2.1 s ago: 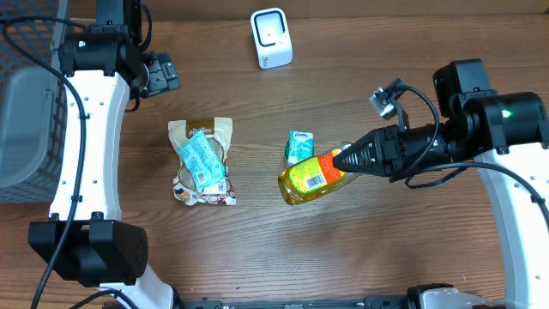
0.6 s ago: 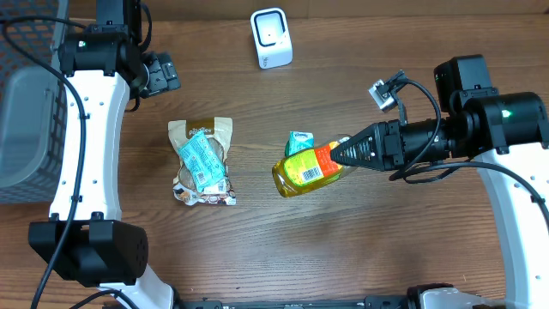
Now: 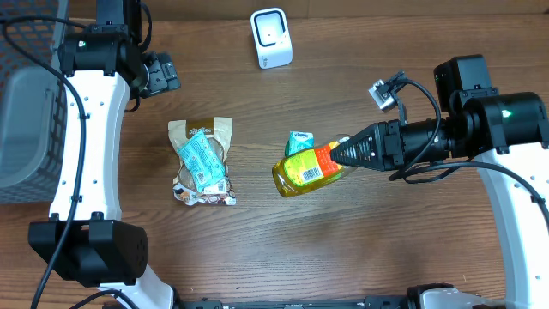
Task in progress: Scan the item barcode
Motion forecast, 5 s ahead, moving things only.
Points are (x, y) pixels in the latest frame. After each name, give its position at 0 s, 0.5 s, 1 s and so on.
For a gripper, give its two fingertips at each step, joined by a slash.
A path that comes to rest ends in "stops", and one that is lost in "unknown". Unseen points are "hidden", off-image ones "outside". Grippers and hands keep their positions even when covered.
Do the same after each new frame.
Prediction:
yellow liquid bottle: (317, 167) (317, 160) (319, 111) (301, 49) (275, 31) hidden (269, 7) (267, 4) (271, 6) hidden hidden
robot's right gripper: (335, 156)/(339, 156) (335, 149)/(339, 148) (338, 106)/(344, 102) (316, 38)/(327, 36) (275, 35)/(286, 28) (268, 30)/(277, 20) (265, 20)/(271, 11) (266, 9)/outside (271, 14)/(277, 5) (298, 10)/(309, 3) (389, 93)/(401, 94)

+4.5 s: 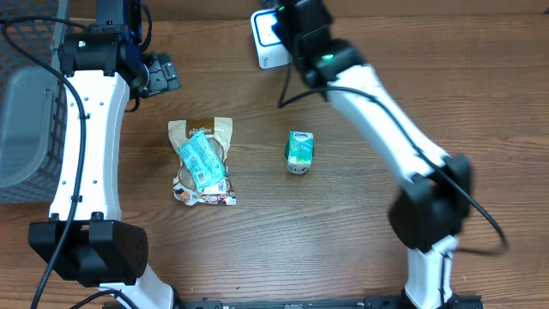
robot's left gripper: (121, 97)/(167, 82) (121, 97)/(167, 82) (121, 97)/(167, 81) (121, 97)/(167, 82) (121, 97)/(167, 82) (121, 97)/(167, 82) (121, 97)/(167, 81) (121, 97)/(167, 81) (121, 97)/(167, 82) (121, 97)/(167, 82) (173, 91)/(186, 85)
robot's right gripper: (298, 10)/(309, 3) (389, 93)/(401, 94) (408, 116)/(419, 119) (407, 116)/(418, 119) (406, 117)/(417, 120) (397, 110)/(434, 120) (409, 51)/(455, 65) stops

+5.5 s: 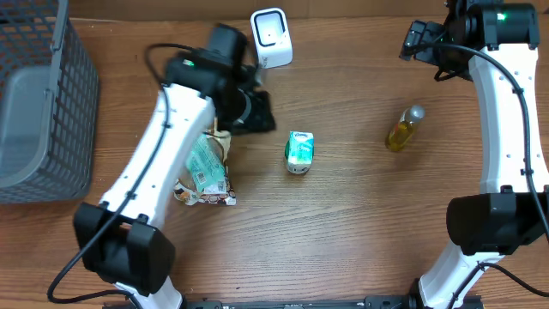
small teal tissue pack: (300, 148) (300, 148) (300, 148) (302, 149) (301, 149) (284, 137) (241, 142) hidden hidden (241, 178) (239, 180)
robot's left gripper: (263, 131)/(277, 129) (284, 152)/(297, 151) (283, 154)/(297, 152) (287, 155)/(300, 154) (293, 155)/(294, 155) (274, 140)/(275, 140) (225, 141)/(225, 141) (225, 163)/(226, 163) (238, 182)/(238, 182) (237, 188)/(241, 190) (238, 183)/(246, 187)

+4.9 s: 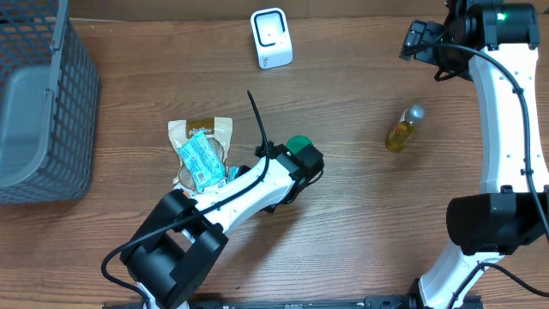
small teal tissue pack: (239, 179) (239, 185) (239, 188) (239, 186) (239, 185) (250, 177) (249, 174) (248, 178) stops
robot's left gripper: (233, 188)/(242, 192) (233, 179)/(248, 183) (227, 186)/(240, 186) (228, 191)/(242, 191) (234, 188)/(234, 188) (244, 183)/(244, 183) (242, 180)/(242, 180) (241, 184)/(241, 184) (245, 186)/(246, 186) (240, 182)/(251, 190) (241, 173)/(269, 193)

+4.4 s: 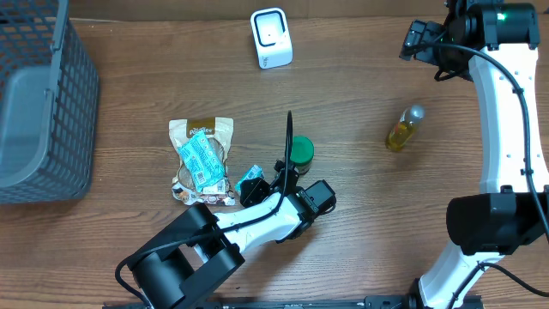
robot's left gripper: (242, 183)/(249, 189) (239, 177)/(265, 196) (241, 170)/(273, 189) (231, 167)/(264, 179) (235, 156)/(263, 165) (233, 165)/(261, 173) (241, 182)/(265, 191) (239, 183)/(259, 189) (245, 190)/(256, 194) (234, 177)/(249, 182) (232, 176)/(249, 181)

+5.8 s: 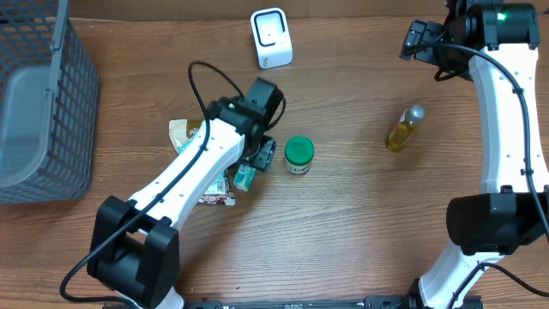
small teal tissue pack: (245, 173) (245, 173) (245, 173) (245, 173) (245, 173) (245, 173) (245, 173) (245, 173) (247, 173) (258, 177) (265, 181)
robot's left gripper: (231, 149)/(260, 158) (245, 134)/(270, 138) (188, 118)/(188, 118) (216, 141)/(216, 141) (233, 159)/(233, 159) (232, 163)/(232, 164) (236, 165)/(236, 165) (237, 165)/(237, 165) (242, 169)/(242, 169) (251, 173)/(254, 173) (249, 173)/(263, 176)

